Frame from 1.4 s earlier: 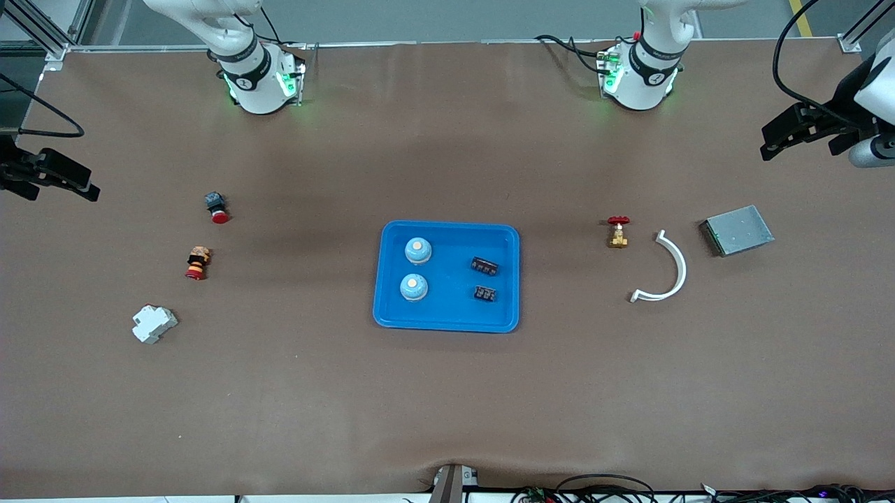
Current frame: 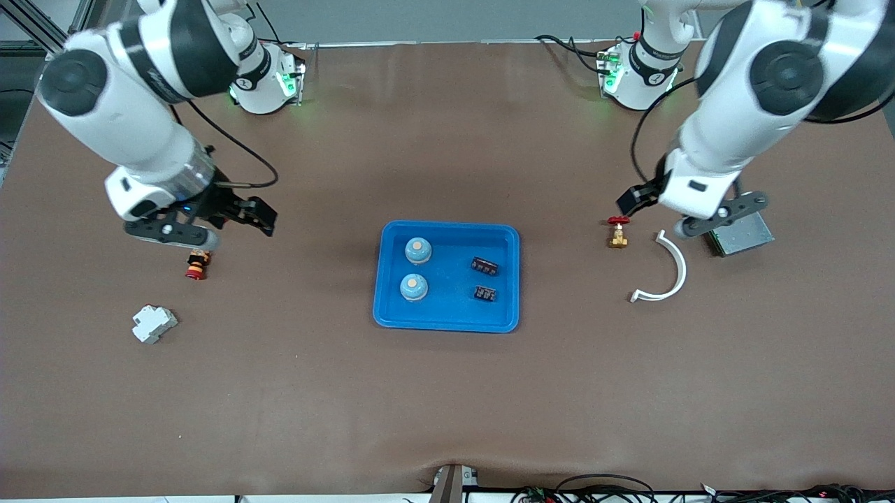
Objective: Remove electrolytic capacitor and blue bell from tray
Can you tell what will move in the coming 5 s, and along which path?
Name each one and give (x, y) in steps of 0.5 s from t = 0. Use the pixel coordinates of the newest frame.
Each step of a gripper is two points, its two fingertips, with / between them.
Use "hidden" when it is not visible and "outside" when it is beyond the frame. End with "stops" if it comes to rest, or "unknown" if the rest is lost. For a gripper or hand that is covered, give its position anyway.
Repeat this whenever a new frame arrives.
blue bell: (418, 250) (418, 250) (418, 250) (418, 250) (418, 250) (418, 250) (418, 250) (410, 254) (365, 259) (290, 255) (252, 253)
black electrolytic capacitor: (484, 265) (484, 265) (484, 265) (484, 265) (484, 265) (486, 268) (494, 278) (542, 285) (605, 289) (640, 282) (655, 277)
robot's left gripper: (630, 212)/(676, 194) (540, 243)/(570, 216) (505, 265)/(523, 236) (483, 276)/(494, 251) (479, 278)/(487, 258) (481, 274)/(485, 263) (488, 284)/(493, 274) (546, 286)/(551, 275) (610, 285)/(615, 273) (636, 274)/(643, 263) (663, 267)/(671, 258)
robot's right gripper: (223, 225)/(269, 232) (283, 242)/(325, 251) (339, 248)/(376, 259) (381, 251)/(415, 261) (395, 244)/(428, 254) (400, 246)/(433, 256) (408, 249)/(430, 256) (404, 249)/(427, 257) (345, 258)/(372, 261) (265, 257)/(292, 255) (239, 253)/(265, 249)

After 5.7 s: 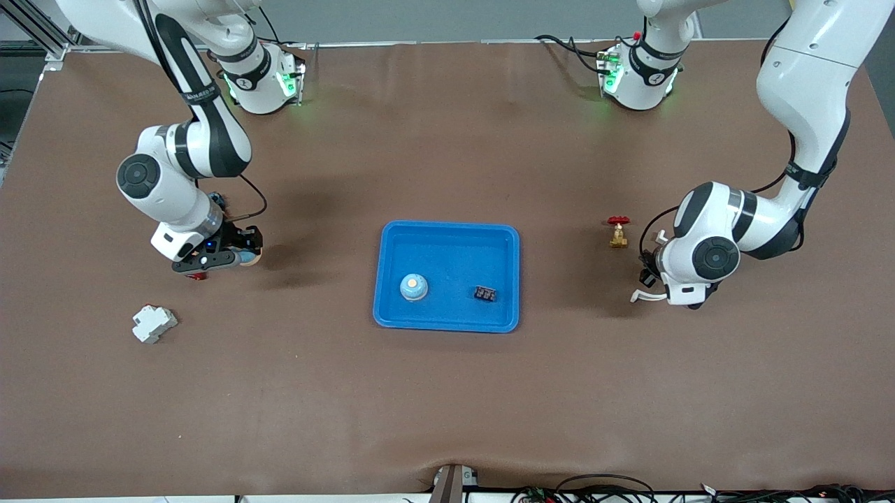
black electrolytic capacitor: (485, 293) (485, 293) (485, 293) (485, 293) (485, 293) (485, 293) (485, 293) (485, 293) (490, 302) (519, 315) (581, 324)
robot's left gripper: (649, 266)/(656, 257) (643, 279)/(661, 256) (640, 293)/(662, 260) (583, 301)/(598, 264) (525, 306)/(534, 267) (495, 307)/(501, 270) (482, 306)/(487, 272) (481, 301)/(484, 281) (480, 301)/(482, 289) (513, 318)/(516, 305) (589, 322)/(596, 309)
robot's right gripper: (232, 256)/(257, 252) (238, 262)/(262, 258) (241, 263)/(264, 260) (235, 265)/(269, 260) (260, 263)/(297, 263) (328, 264)/(366, 270) (366, 274)/(402, 285) (388, 276)/(422, 288) (394, 278)/(427, 290) (400, 283)/(422, 292) (395, 282)/(419, 291)

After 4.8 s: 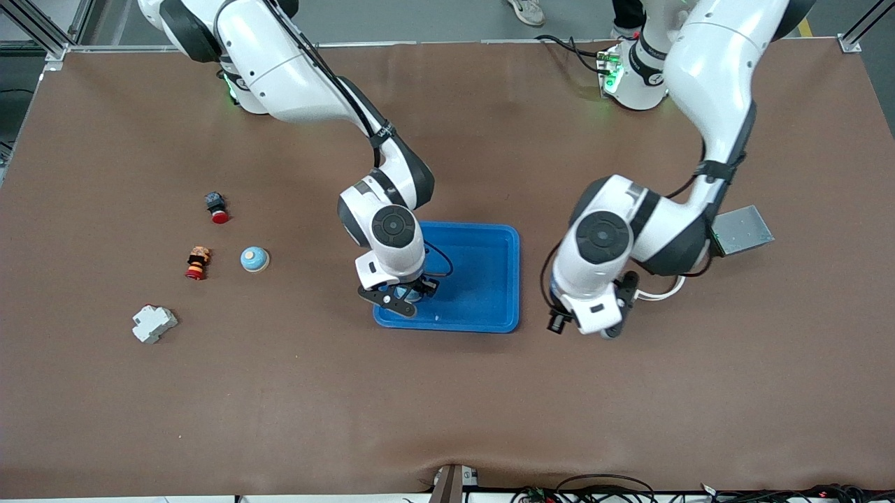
blue bell: (413, 289) (394, 296) (329, 300) (261, 302) (242, 300) stops
black electrolytic capacitor: (557, 321) (620, 328) (678, 328) (687, 326) (687, 325) (685, 317) stops
robot's left gripper: (558, 320)/(563, 306) (619, 322)/(627, 309) (675, 320)/(684, 309) (684, 318)/(693, 308) (684, 324)/(700, 307) (706, 337)/(737, 309) (750, 311)/(793, 285) (769, 268)/(818, 242) (781, 205)/(841, 187) (799, 155)/(860, 143) (776, 145)/(839, 138)
robot's right gripper: (399, 283)/(421, 292) (376, 288)/(402, 294) (312, 298)/(339, 299) (248, 304)/(273, 301) (226, 303)/(250, 298) (228, 304)/(252, 299) (223, 305)/(247, 300) (227, 305)/(251, 300) (226, 306)/(255, 299) (215, 305)/(252, 296) (181, 285)/(223, 276)

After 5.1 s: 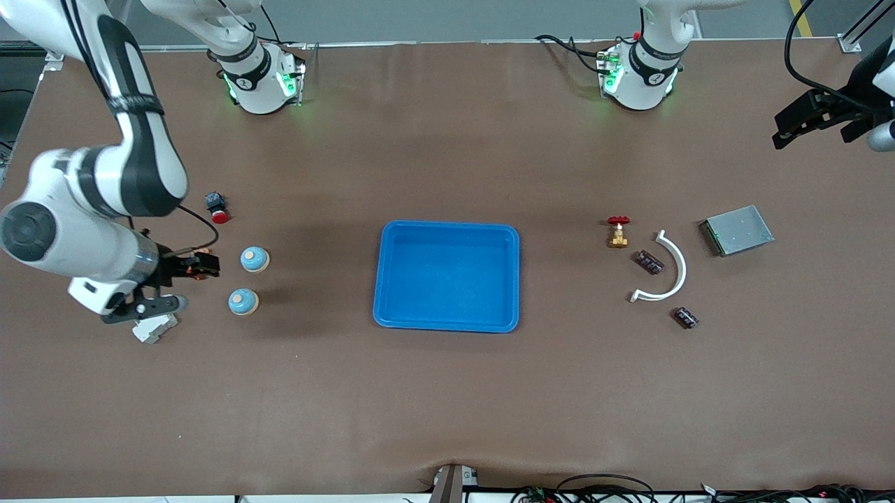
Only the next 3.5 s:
robot's right gripper: (170, 281)/(214, 272) (98, 241)/(149, 235) (58, 217)/(113, 220) (23, 201)/(81, 206) (27, 196)/(84, 199) stops

